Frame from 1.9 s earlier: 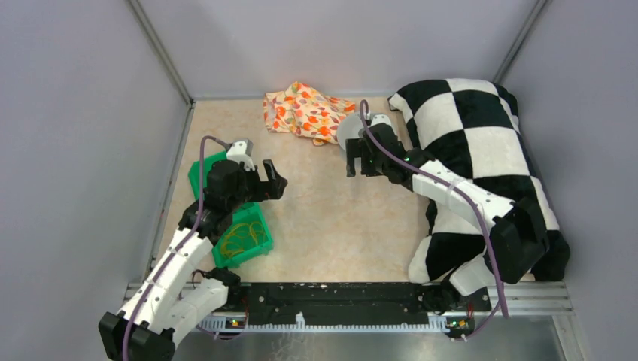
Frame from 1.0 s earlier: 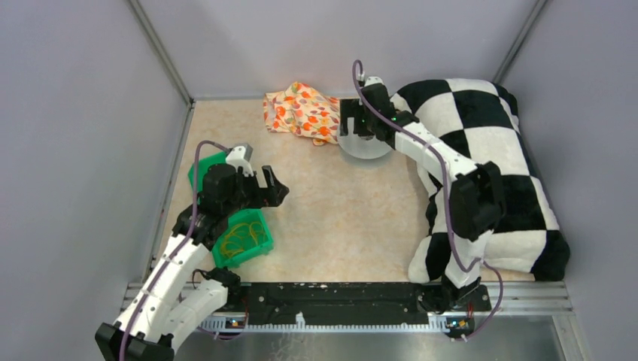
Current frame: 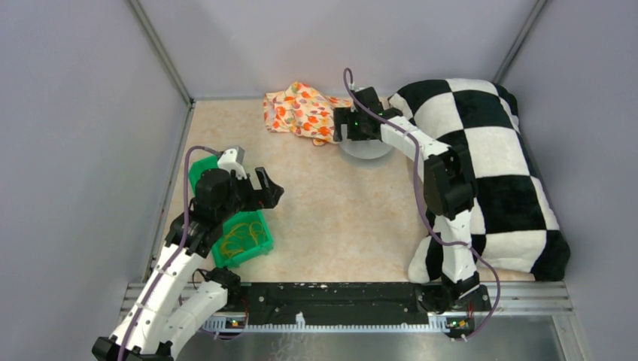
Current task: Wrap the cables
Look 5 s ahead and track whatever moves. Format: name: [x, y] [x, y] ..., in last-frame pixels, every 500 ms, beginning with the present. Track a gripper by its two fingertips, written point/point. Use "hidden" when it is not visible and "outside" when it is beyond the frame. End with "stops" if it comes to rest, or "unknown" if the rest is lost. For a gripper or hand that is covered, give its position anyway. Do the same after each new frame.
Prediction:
grey spool: [365, 135] [365, 135] [366, 140] [375, 158] [365, 187] [346, 195] stops
robot's left gripper: [256, 191]/[282, 189] [256, 191]/[282, 189] [256, 191]/[282, 189] [257, 190]/[282, 188] [256, 190]/[282, 187] [234, 196]/[263, 188] [219, 229]/[242, 210] [227, 248]/[235, 227] [232, 238]/[233, 223] [232, 236]/[233, 225] [229, 226]/[229, 226]
robot's right gripper: [334, 140]/[359, 138] [335, 139]/[360, 137] [339, 141]/[364, 139] [342, 163]/[366, 162] [331, 190]/[356, 188] [310, 200]/[333, 194] [324, 180]/[351, 173] stops

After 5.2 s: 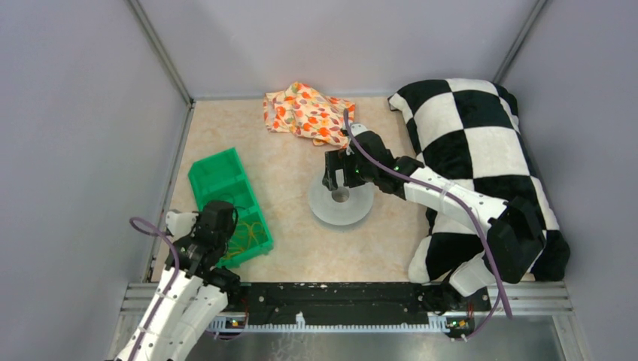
thin yellow cable: [242, 238] [242, 223] [253, 204] [260, 194] [262, 197] [263, 198] [265, 198] [268, 193] [289, 172] [345, 138] [369, 152]
robot's left gripper: [225, 217]/[225, 217] [230, 162]/[230, 162] [253, 127]/[253, 127] [259, 131]/[259, 131] [266, 142]/[266, 142] [272, 144]/[272, 144] [273, 150]/[273, 150] [263, 163]/[279, 171] [243, 152]/[269, 166] [241, 143]/[270, 149] [245, 146]/[274, 148]
robot's right gripper: [324, 182]/[350, 175] [324, 179]/[349, 172] [305, 162]/[326, 153] [289, 169]/[309, 161] [291, 163]/[311, 167] [281, 173]/[295, 182] [284, 179]/[285, 180] [297, 161]/[297, 161] [299, 112]/[299, 112] [391, 37]/[391, 37] outside

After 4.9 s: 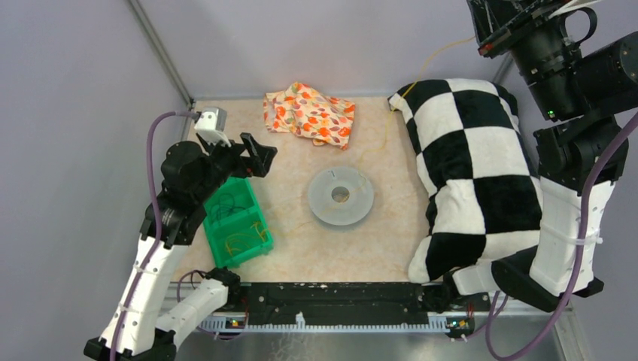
grey spool: [341, 196] [341, 196] [341, 196] [341, 196] [344, 197] [341, 188] [336, 175] [333, 174] [336, 176] stops
thin yellow cable: [371, 153] [362, 153] [368, 176] [356, 209] [353, 217] stops
robot's left gripper: [246, 146]/[274, 148] [259, 150]/[286, 151] [293, 168]/[314, 165] [307, 185]/[325, 178] [319, 187]/[327, 183] [327, 157]/[327, 157] [325, 160]/[325, 160] [325, 176]/[325, 176] [328, 176]/[328, 176] [330, 175]/[331, 179] [334, 165]/[336, 175]
robot's right gripper: outside [420, 54]/[420, 54] [432, 110]/[432, 110] [417, 156]/[417, 156] [409, 159]/[409, 159] [407, 161]/[407, 161] [404, 161]/[404, 161] [400, 161]/[400, 161] [398, 161]/[398, 161] stops

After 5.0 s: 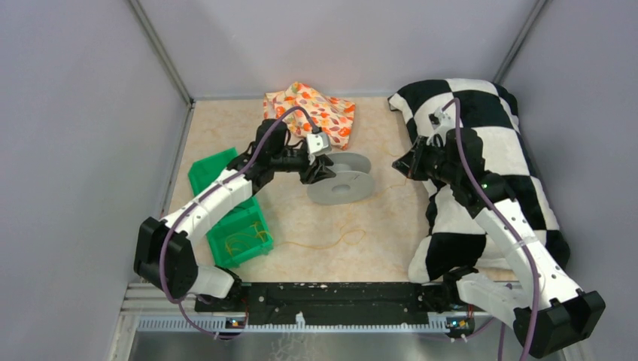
thin yellow cable: [351, 216] [351, 216] [345, 218] [336, 221] [330, 224] stops
robot's left gripper: [334, 165]/[336, 175] [330, 145]/[335, 158] [325, 128]/[340, 140] [329, 138]/[344, 151] [331, 140]/[345, 152] [332, 142]/[345, 155] [326, 157]/[339, 169] [322, 156]/[337, 168] [326, 157]/[341, 168] [331, 155]/[344, 165] [335, 156]/[346, 163]
robot's right gripper: [394, 163]/[395, 163] [394, 163]/[394, 163] [383, 163]/[383, 163] [367, 168]/[367, 168] [361, 171]/[361, 171] [358, 167]/[358, 167] stops

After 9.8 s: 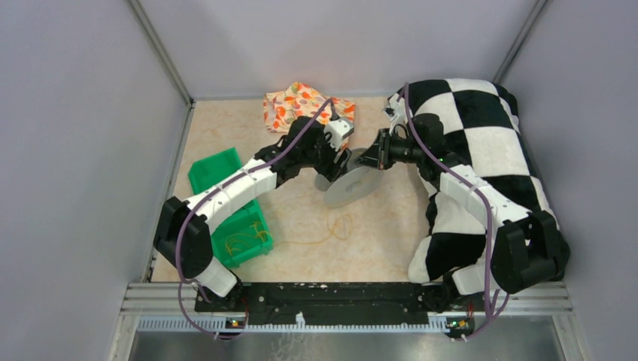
grey spool: [349, 178] [349, 178] [349, 178] [348, 178] [347, 178] [345, 179] [345, 178] [331, 159] [315, 117] [311, 117] [309, 128]
thin yellow cable: [322, 223] [322, 223] [322, 223] [322, 223] [322, 223] [322, 223] [322, 223] [317, 215] [308, 188] [310, 186] [324, 165]
robot's left gripper: [332, 155]/[346, 171] [329, 152]/[345, 168] [326, 149]/[341, 165] [328, 157]/[340, 171] [331, 160]/[338, 168] [333, 163]/[335, 165] [334, 164]/[334, 164] [320, 150]/[320, 150] [295, 111]/[295, 111] [291, 111]/[291, 111] [289, 120]/[289, 120]
robot's right gripper: [355, 160]/[355, 160] [355, 160]/[355, 160] [353, 161]/[353, 161] [352, 160]/[352, 160] [352, 161]/[352, 161] [352, 161]/[352, 161] [347, 158]/[358, 155] [367, 142]/[390, 138] [336, 185]/[357, 177] [322, 182]/[338, 174] [355, 154]/[356, 154]

